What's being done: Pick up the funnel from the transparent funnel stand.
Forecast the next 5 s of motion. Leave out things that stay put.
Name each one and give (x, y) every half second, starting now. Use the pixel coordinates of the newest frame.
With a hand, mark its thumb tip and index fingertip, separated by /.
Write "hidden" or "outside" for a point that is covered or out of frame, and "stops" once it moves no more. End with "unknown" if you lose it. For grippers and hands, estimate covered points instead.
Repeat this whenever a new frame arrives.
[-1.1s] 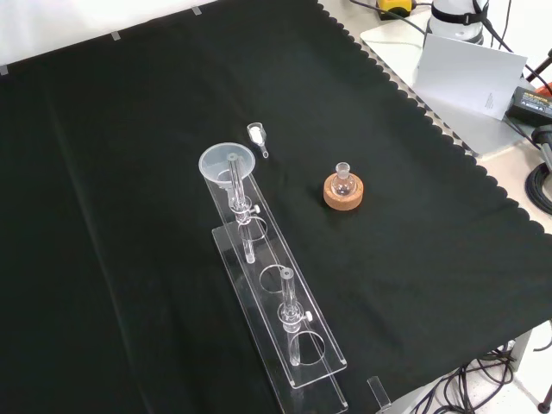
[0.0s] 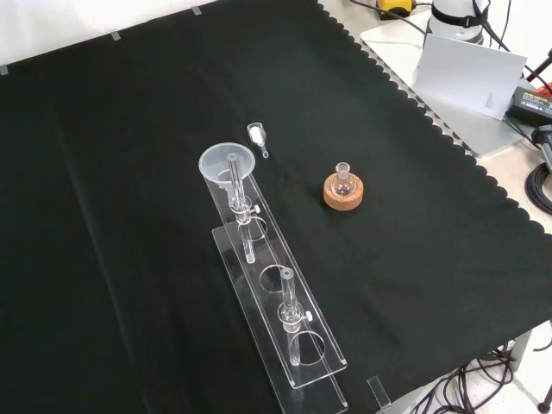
white five-fingered robot hand: outside outside (313, 31)/(218, 12) (306, 66)/(208, 42) (297, 93)/(198, 71) (290, 118)/(191, 101) (284, 120)/(186, 106) (280, 136)/(183, 122) (277, 155)/(183, 142) (274, 165)/(182, 153) (271, 175)/(181, 164)

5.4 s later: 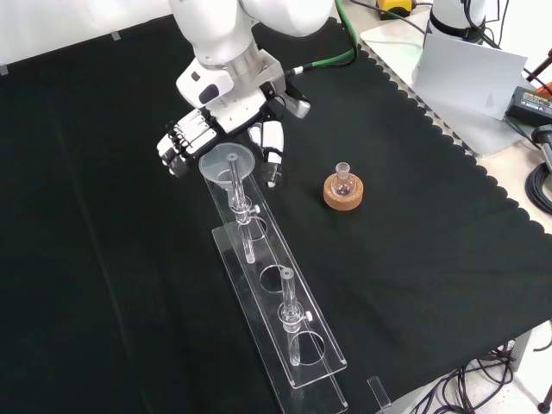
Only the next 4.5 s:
translucent plastic funnel: (227, 167) (227, 167) (227, 167) (227, 167) (225, 168) (224, 168) (227, 164) (230, 158) (236, 142) (242, 119)
white five-fingered robot hand: (269, 183)/(179, 173) (269, 183)/(179, 166) (269, 186)/(183, 176) (262, 182)/(181, 174) (260, 181)/(180, 175) (259, 181)/(185, 176) (260, 179)/(189, 173) (265, 173)/(194, 167) (273, 157)/(201, 151) (282, 134)/(208, 130)

